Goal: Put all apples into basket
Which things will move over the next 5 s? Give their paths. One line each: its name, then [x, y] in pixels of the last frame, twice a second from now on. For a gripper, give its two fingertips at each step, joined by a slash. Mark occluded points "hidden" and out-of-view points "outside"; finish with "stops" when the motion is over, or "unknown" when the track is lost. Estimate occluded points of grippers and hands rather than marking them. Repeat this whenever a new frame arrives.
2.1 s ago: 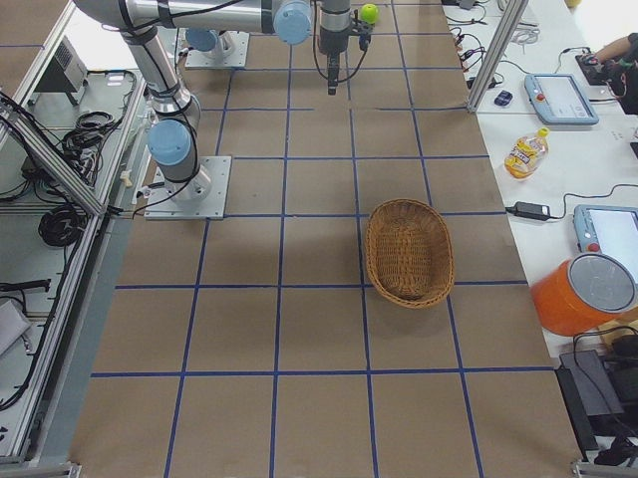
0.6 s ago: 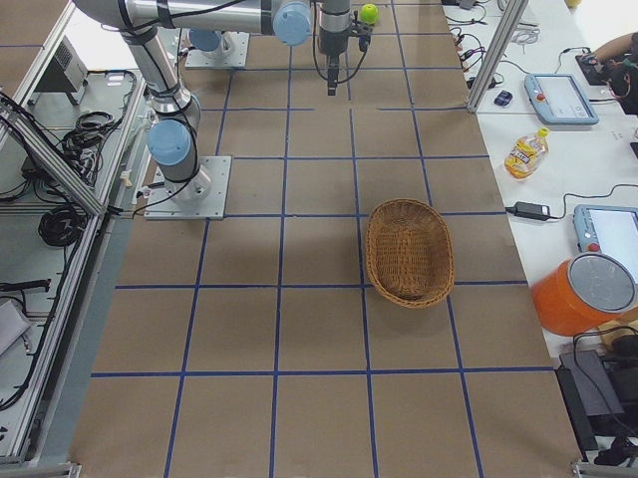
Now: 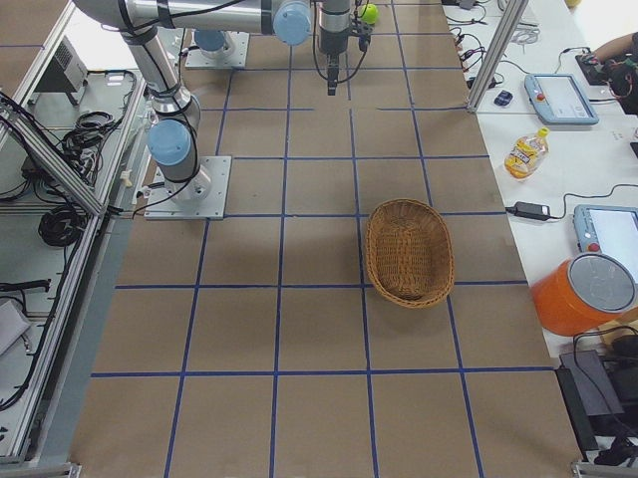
red and yellow apple: hidden hidden hidden hidden hidden [331, 80] [331, 90] [332, 100] [332, 111] stops
robot's left gripper: [335, 23]/[332, 35] [331, 28]/[327, 41] [329, 34]/[326, 46] [332, 35]/[329, 44] [338, 33]/[338, 42] [332, 75]/[335, 86] [331, 100]/[333, 112] [341, 85]/[343, 99] [353, 24]/[351, 40] outside/[340, 11] outside/[333, 8]
robot's right gripper: [332, 75]/[331, 94] [331, 76]/[331, 95] [331, 76]/[330, 95] [331, 76]/[330, 95] [332, 75]/[332, 94] [339, 66]/[340, 85] [355, 54]/[356, 73] [364, 74]/[365, 92] [359, 82]/[359, 99] [344, 90]/[343, 107] [338, 92]/[337, 109]

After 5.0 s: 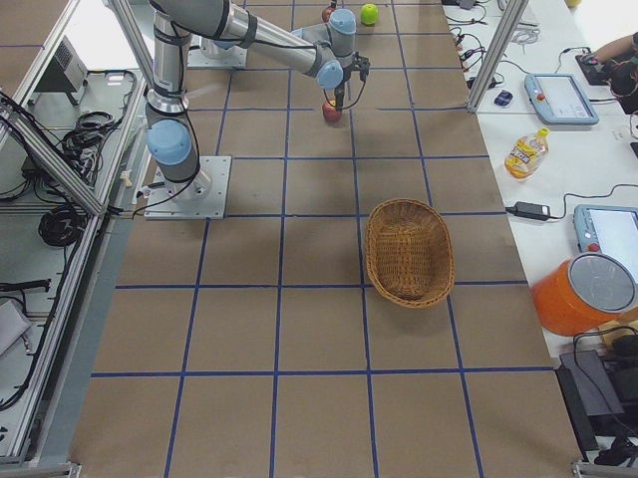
red and yellow apple: [332, 111] [332, 111] [332, 111] [351, 131] [375, 156] [394, 188] [402, 235] [409, 263] [413, 264] stops
dark red apple: [330, 15] [330, 15] [330, 15] [332, 13] [335, 10] [337, 18] [339, 52] [338, 79] [334, 98] [332, 109] [334, 109]
robot's left gripper: outside/[333, 8] [340, 2]/[333, 11] [338, 6]/[331, 15] [337, 10]/[330, 19] [338, 7]/[332, 15] [350, 9]/[344, 19] [353, 42]/[350, 53] [343, 81]/[343, 92] [337, 98]/[338, 110] [342, 79]/[344, 93] [360, 32]/[360, 44]
robot's right gripper: [338, 92]/[338, 109] [333, 96]/[334, 113] [331, 102]/[332, 117] [342, 102]/[343, 115] [376, 129]/[378, 145] [398, 191]/[402, 212] [408, 241]/[416, 263] [405, 250]/[413, 277] [393, 212]/[402, 241] [379, 143]/[384, 169] [353, 100]/[353, 121]

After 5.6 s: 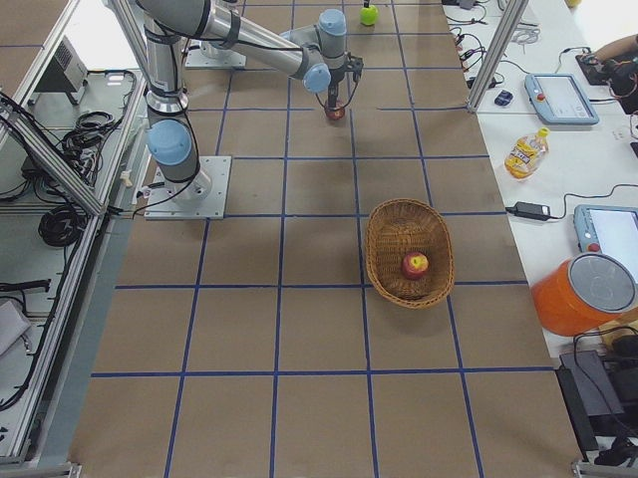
dark red apple: [335, 109] [335, 109] [335, 109] [343, 112] [360, 120] [382, 145] [410, 199] [410, 215] [410, 232] stops
green apple: [369, 14] [370, 14] [370, 13] hidden hidden hidden [346, 81] [343, 92] [340, 104] stops
robot's left gripper: outside/[365, 8] [370, 3]/[365, 13] [371, 11]/[366, 21] [377, 8]/[372, 16] [368, 23]/[366, 30] [357, 47]/[357, 55] [344, 80]/[346, 92] [340, 96]/[340, 110] [355, 71]/[356, 84] [355, 20]/[354, 33] outside/[345, 9]
robot's right gripper: [334, 92]/[333, 110] [336, 91]/[334, 109] [336, 96]/[335, 114] [333, 100]/[333, 117] [346, 99]/[346, 114] [382, 134]/[385, 150] [409, 199]/[417, 222] [410, 219]/[418, 245] [407, 190]/[418, 214] [378, 120]/[388, 140] [347, 92]/[345, 110]

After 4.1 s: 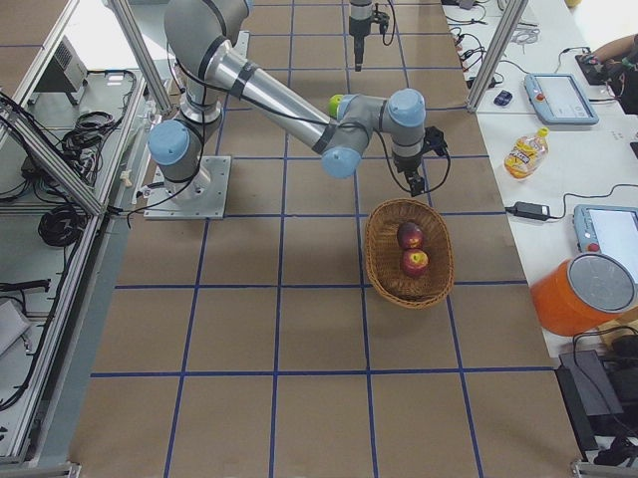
green apple: [339, 107] [339, 107] [339, 107] [339, 107] [339, 108] [343, 106] [362, 109] [386, 130] [396, 171] [405, 211] [404, 216]
robot's left gripper: [358, 57]/[358, 70] [353, 11]/[351, 24] outside/[344, 6] outside outside outside outside outside outside stops
robot's right gripper: [402, 172]/[415, 194] [368, 108]/[375, 127] [343, 90]/[341, 108] [338, 91]/[336, 108] [341, 100]/[339, 116] [346, 100]/[344, 115] [367, 98]/[366, 112] [400, 130]/[403, 147] [408, 184]/[417, 204] [409, 202]/[419, 223] [409, 201]/[420, 225]

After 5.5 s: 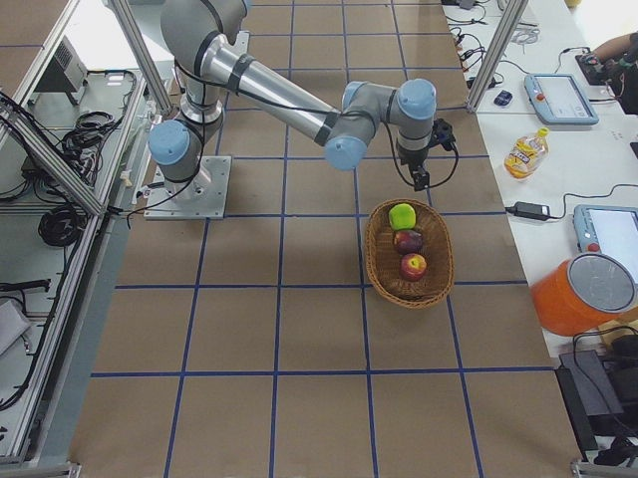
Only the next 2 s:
robot's right gripper: [405, 164]/[418, 188] [381, 92]/[386, 116] [349, 39]/[352, 60] [342, 43]/[345, 61] [340, 48]/[344, 65]

